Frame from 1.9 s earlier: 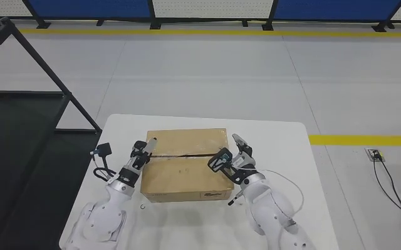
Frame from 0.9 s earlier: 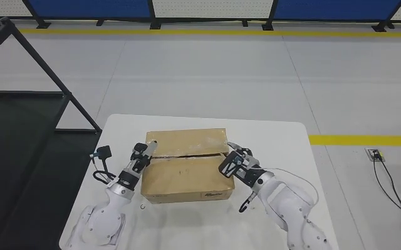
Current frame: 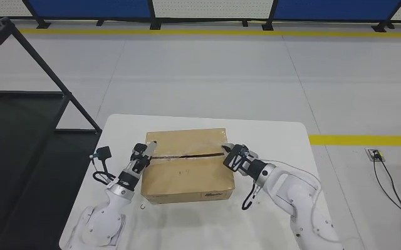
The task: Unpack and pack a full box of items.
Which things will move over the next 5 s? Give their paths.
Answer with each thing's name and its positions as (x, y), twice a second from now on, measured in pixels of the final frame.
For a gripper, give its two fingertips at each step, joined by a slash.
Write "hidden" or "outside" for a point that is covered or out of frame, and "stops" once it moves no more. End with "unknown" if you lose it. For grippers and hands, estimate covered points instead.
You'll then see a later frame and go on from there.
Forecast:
robot's right gripper: (221, 146)/(221, 146) (224, 149)/(224, 149) (225, 153)/(225, 153) (228, 157)/(230, 154) (228, 171)/(245, 139) (238, 152)/(266, 126) (234, 181)/(254, 142) (224, 185)/(239, 149) (224, 174)/(243, 142) (231, 160)/(260, 135) (225, 162)/(249, 132)

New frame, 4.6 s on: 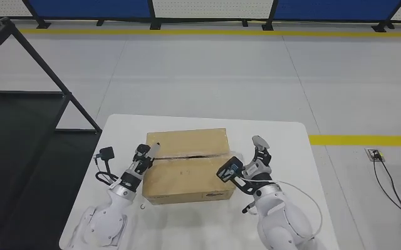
robot's right gripper: (231, 160)/(260, 134) (225, 162)/(245, 134) (229, 153)/(229, 152) (226, 153)/(226, 153) (226, 156)/(226, 155) (224, 159)/(224, 158) (225, 153)/(225, 152) (228, 153)/(228, 152) (226, 151)/(226, 151) (228, 144)/(228, 144) (233, 144)/(233, 145)

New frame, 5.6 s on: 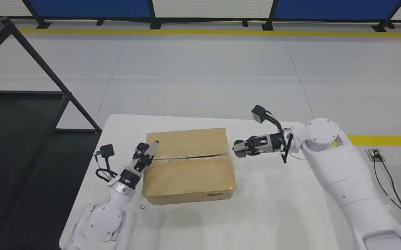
robot's left gripper: (146, 145)/(157, 142) (145, 145)/(156, 141) (144, 145)/(155, 141) (144, 145)/(155, 141) (145, 146)/(156, 142) (129, 142)/(136, 139) (103, 153)/(109, 146) (106, 154)/(112, 147) (105, 156)/(111, 149) (112, 153)/(119, 148) (116, 154)/(123, 149)
robot's right gripper: (232, 149)/(232, 149) (233, 149)/(233, 149) (233, 150)/(233, 150) (233, 151)/(233, 152) (233, 139)/(244, 152) (226, 145)/(229, 136) (219, 153)/(219, 147) (207, 145)/(216, 147) (201, 145)/(209, 146) (202, 158)/(210, 153) (195, 158)/(206, 150)

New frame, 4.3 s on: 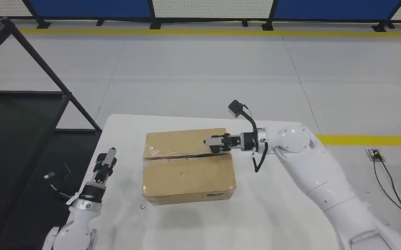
robot's left gripper: (107, 155)/(113, 149) (116, 153)/(123, 149) (114, 155)/(121, 150) (113, 155)/(119, 151) (115, 154)/(122, 150) (118, 154)/(125, 150) (114, 155)/(121, 151) (108, 157)/(113, 152) (103, 159)/(106, 154) (97, 162)/(98, 156) (96, 164)/(97, 158)
robot's right gripper: (205, 142)/(211, 144) (198, 162)/(207, 153) (194, 150)/(207, 144) (198, 140)/(212, 142) (208, 139)/(222, 143) (213, 144)/(220, 148) (199, 142)/(209, 150) (188, 143)/(202, 151) (173, 145)/(188, 154) (160, 143)/(176, 151) (149, 145)/(167, 151)

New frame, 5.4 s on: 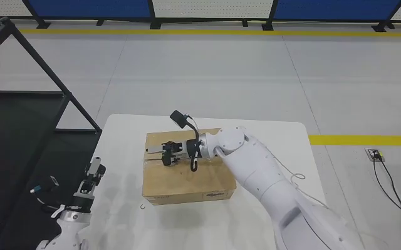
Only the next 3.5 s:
robot's left gripper: (97, 164)/(97, 158) (103, 162)/(105, 157) (108, 161)/(112, 156) (111, 160)/(116, 155) (116, 158)/(121, 153) (117, 157)/(124, 152) (117, 157)/(123, 152) (96, 155)/(98, 148)
robot's right gripper: (148, 149)/(165, 158) (165, 145)/(180, 155) (182, 142)/(195, 153) (199, 136)/(208, 149) (220, 132)/(223, 145) (232, 137)/(231, 150) (236, 136)/(233, 147) (280, 133)/(262, 130)

